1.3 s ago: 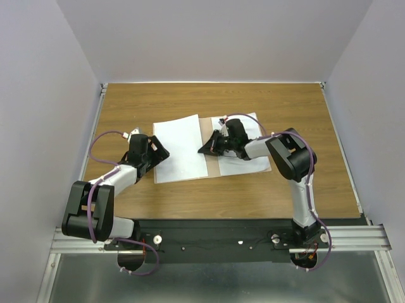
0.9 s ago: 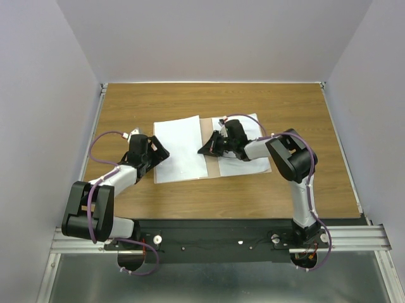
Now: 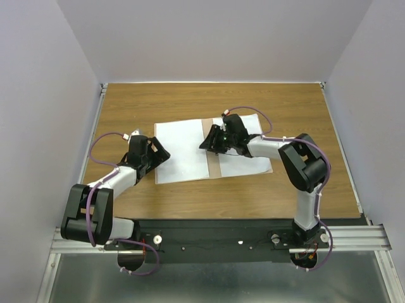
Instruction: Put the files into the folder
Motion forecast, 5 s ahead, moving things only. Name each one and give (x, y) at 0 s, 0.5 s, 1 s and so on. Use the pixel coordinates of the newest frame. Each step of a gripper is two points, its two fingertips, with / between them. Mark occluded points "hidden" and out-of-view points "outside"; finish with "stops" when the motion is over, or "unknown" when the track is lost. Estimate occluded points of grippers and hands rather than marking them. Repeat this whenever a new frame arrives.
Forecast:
tan folder: (213, 149) (213, 149) (213, 149) (212, 149) (210, 149) (211, 146) (218, 140) (215, 139) (211, 140) (205, 145) (199, 150)
white paper sheet: (182, 151) (182, 151) (182, 151) (181, 151) (180, 150) (181, 147) (187, 143) (186, 142) (184, 142) (177, 144) (171, 147)
white paper sheet: (241, 145) (241, 145) (241, 145) (241, 146) (240, 146) (242, 144) (249, 136) (246, 137) (243, 139) (234, 144) (225, 149)
robot's left gripper: (154, 163)/(168, 154) (152, 163)/(167, 153) (143, 159)/(157, 148) (143, 163)/(158, 152) (143, 165)/(158, 154) (149, 158)/(164, 148) (151, 153)/(165, 145) (154, 150)/(168, 143) (160, 152)/(173, 146) (169, 149)/(169, 149) (161, 153)/(161, 153)
robot's right gripper: (200, 147)/(207, 150) (208, 140)/(219, 141) (210, 143)/(218, 143) (210, 145)/(215, 144) (213, 144)/(213, 144) (214, 142)/(214, 142) (221, 132)/(221, 132) (225, 132)/(225, 132) (222, 132)/(222, 132) (220, 134)/(222, 135) (229, 130)/(242, 133)

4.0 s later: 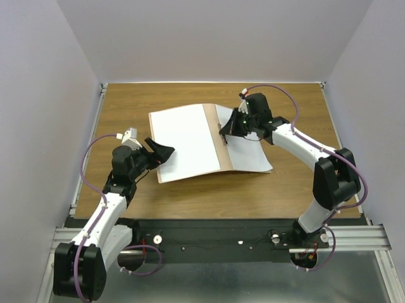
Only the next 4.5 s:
tan folder: (211, 140) (205, 145) (199, 150) (195, 154) (196, 153) (203, 152) (208, 152) stops
white paper sheet: (184, 142) (177, 144) (171, 147) (165, 148) (170, 148) (191, 149) (208, 150) hidden hidden hidden
white paper sheet: (243, 139) (234, 144) (225, 149) (217, 153) (215, 153) (211, 154) (209, 155) hidden hidden hidden
robot's left gripper: (163, 152)/(173, 148) (169, 150)/(169, 150) (159, 153)/(159, 153) (154, 149)/(154, 149) (157, 144)/(157, 144) (196, 141)/(206, 139) (219, 140)/(234, 138) (220, 122)/(237, 122) (157, 139)/(175, 130) (140, 159)/(156, 146)
robot's right gripper: (221, 132)/(221, 132) (219, 134)/(224, 135) (232, 132)/(245, 135) (236, 141)/(246, 143) (232, 144)/(236, 145) (231, 145)/(235, 146) (229, 143)/(236, 146) (246, 125)/(264, 133) (269, 122)/(288, 134) (274, 139)/(292, 151)

